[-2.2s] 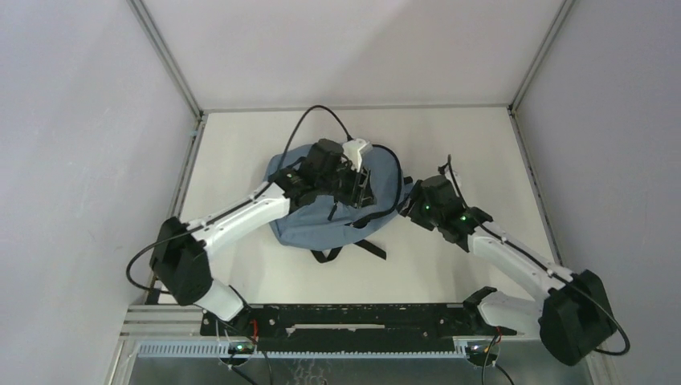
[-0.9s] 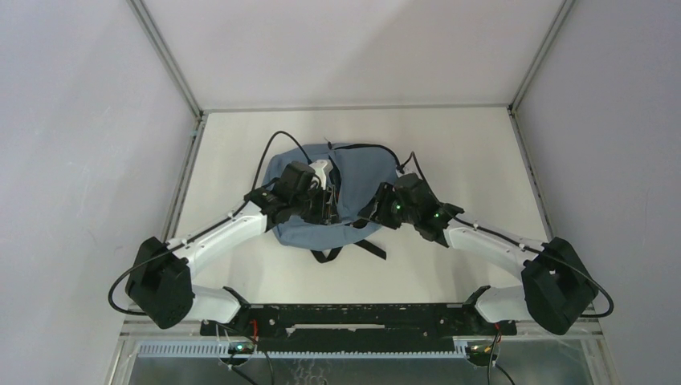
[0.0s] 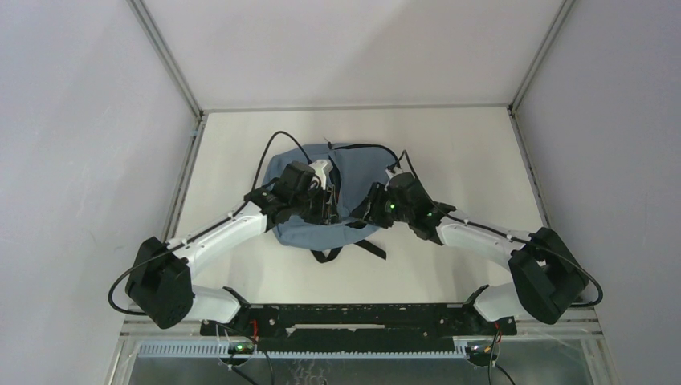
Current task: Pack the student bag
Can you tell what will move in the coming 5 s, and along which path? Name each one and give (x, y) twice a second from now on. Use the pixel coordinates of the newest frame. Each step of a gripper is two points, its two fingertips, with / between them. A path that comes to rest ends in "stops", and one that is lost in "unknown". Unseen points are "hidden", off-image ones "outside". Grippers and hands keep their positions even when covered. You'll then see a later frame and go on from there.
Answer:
robot's left gripper: (330, 218)/(340, 219) (330, 218)/(339, 219) (329, 216)/(336, 217) (328, 215)/(336, 216) (326, 213)/(334, 214) (325, 213)/(333, 213) (325, 213)/(333, 213) (326, 213)/(334, 214) (326, 214)/(334, 215) (326, 218)/(334, 219) (336, 229)/(346, 235)
robot's right gripper: (350, 215)/(359, 219) (347, 220)/(355, 223) (350, 241)/(358, 242) (359, 226)/(370, 227) (349, 217)/(361, 219) (347, 223)/(359, 224) (348, 227)/(357, 224) (351, 231)/(363, 226) (353, 230)/(358, 228) stops

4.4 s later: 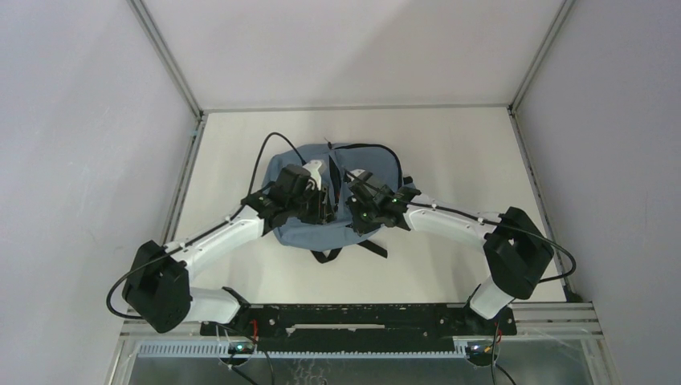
robot's left gripper: (326, 216)/(335, 217) (336, 232)/(345, 238) (343, 229)/(349, 235) (341, 228)/(341, 228) (326, 229)/(326, 229) (351, 220)/(361, 230) (362, 219)/(367, 226) (366, 224)/(366, 224) (350, 229)/(350, 229) (329, 237)/(329, 237) (329, 239)/(329, 239)
robot's right gripper: (355, 229)/(355, 229) (354, 229)/(354, 229) (358, 227)/(358, 227) (364, 224)/(364, 224) (385, 216)/(385, 216) (379, 216)/(379, 216) (381, 218)/(381, 218) (383, 217)/(383, 217) (389, 217)/(389, 217) (413, 203)/(413, 203) (373, 221)/(384, 219)

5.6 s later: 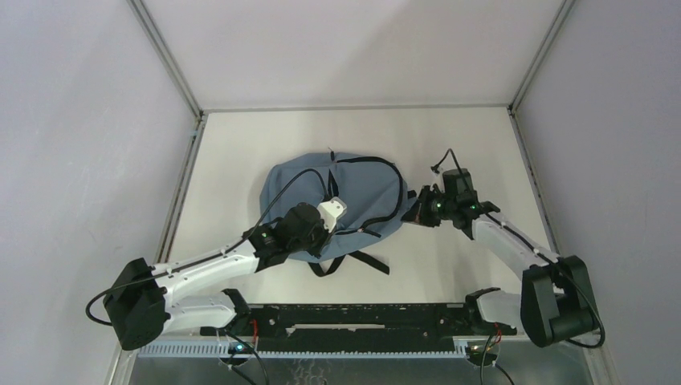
robot's right gripper: (401, 219)/(401, 219) (370, 198)/(379, 200) (364, 202)/(378, 203) (369, 211)/(384, 211) (391, 211)/(391, 211) (399, 214)/(399, 214) (405, 220)/(411, 220) (366, 225)/(381, 222) (360, 233)/(373, 231) (361, 232)/(369, 231) (371, 227)/(371, 227)

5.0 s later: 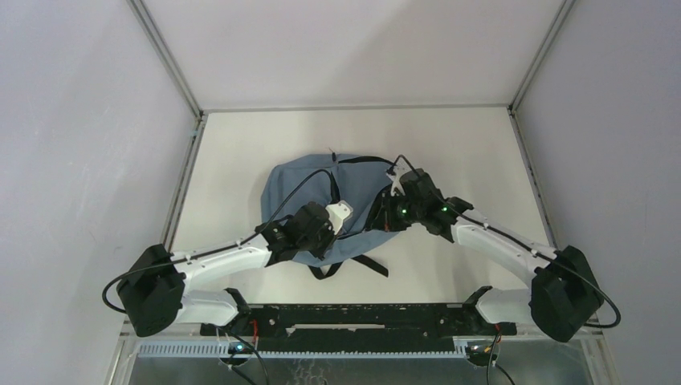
blue-grey backpack: (332, 208) (333, 207) (336, 206) (335, 206) (335, 206) (331, 212) (322, 221) (317, 225) (316, 228) (325, 225) (350, 219)
robot's left gripper: (331, 244)/(331, 244) (331, 242)/(331, 242) (335, 232)/(339, 236) (380, 214)/(392, 229) (394, 212)/(401, 220) (387, 228)/(387, 228) (361, 250)/(361, 250) (345, 266)/(345, 266) (352, 244)/(360, 256) (344, 239)/(354, 250) (340, 235)/(351, 246)
robot's right gripper: (374, 225)/(374, 225) (406, 205)/(406, 205) (414, 195)/(414, 195) (407, 198)/(407, 198) (409, 199)/(409, 199) (410, 200)/(410, 200) (402, 196)/(402, 196) (407, 166)/(407, 166) (391, 191)/(403, 197) (382, 201)/(382, 201) (420, 216)/(420, 216)

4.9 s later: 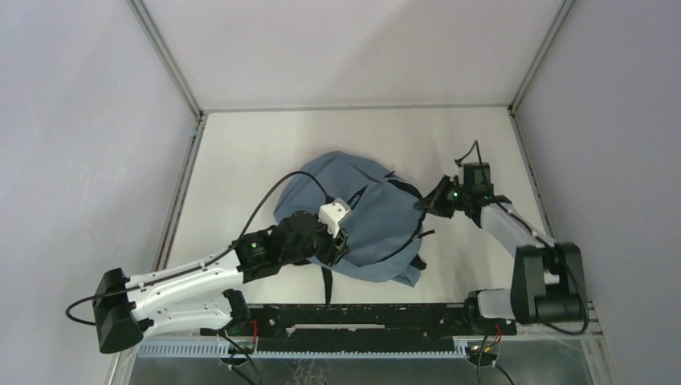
blue-grey backpack: (352, 219) (343, 220) (343, 220) (343, 220) (343, 220) (343, 221) (342, 224) (342, 228) stops
robot's left gripper: (340, 236)/(351, 247) (347, 240)/(356, 253) (353, 264)/(360, 280) (361, 270)/(362, 272) (362, 270)/(362, 271) (361, 270)/(361, 271) (355, 276)/(355, 277) (343, 285)/(343, 286) (366, 249)/(375, 268) (375, 271)/(382, 288) (365, 273)/(365, 273)
robot's right gripper: (415, 206)/(415, 206) (400, 224)/(407, 229) (405, 225)/(420, 232) (388, 256)/(398, 260) (392, 260)/(392, 260) (401, 251)/(401, 251) (418, 230)/(418, 230) (418, 186)/(418, 186) (408, 208)/(421, 210) (408, 245)/(421, 249) (403, 253)/(415, 256)

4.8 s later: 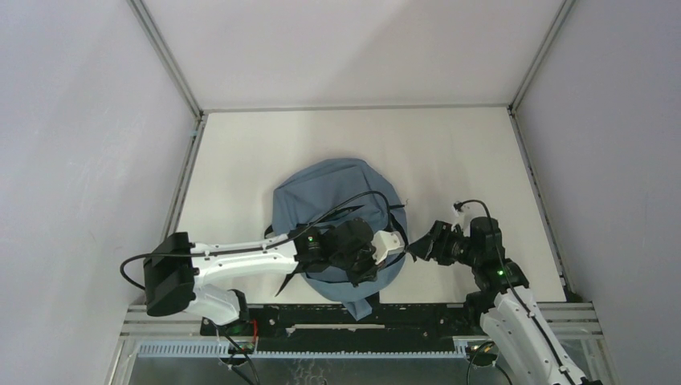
blue-grey backpack: (340, 229) (334, 226) (331, 224) (331, 224) (333, 223) (334, 222) (333, 220) stops
robot's left gripper: (375, 277)/(375, 277) (346, 265)/(346, 265) (342, 261)/(342, 261) (342, 262)/(342, 262) (343, 262)/(343, 262) (348, 262)/(348, 262) (347, 264)/(347, 264) (343, 264)/(343, 264) (355, 245)/(366, 265) (378, 244)/(378, 244) (378, 254)/(378, 254)
robot's right gripper: (407, 248)/(420, 250) (395, 257)/(407, 258) (385, 266)/(399, 259) (385, 256)/(386, 256) (394, 241)/(394, 241) (399, 230)/(399, 230) (400, 215)/(400, 215) (399, 223)/(399, 223) (392, 203)/(392, 203) (396, 203)/(396, 203) (400, 205)/(400, 205)

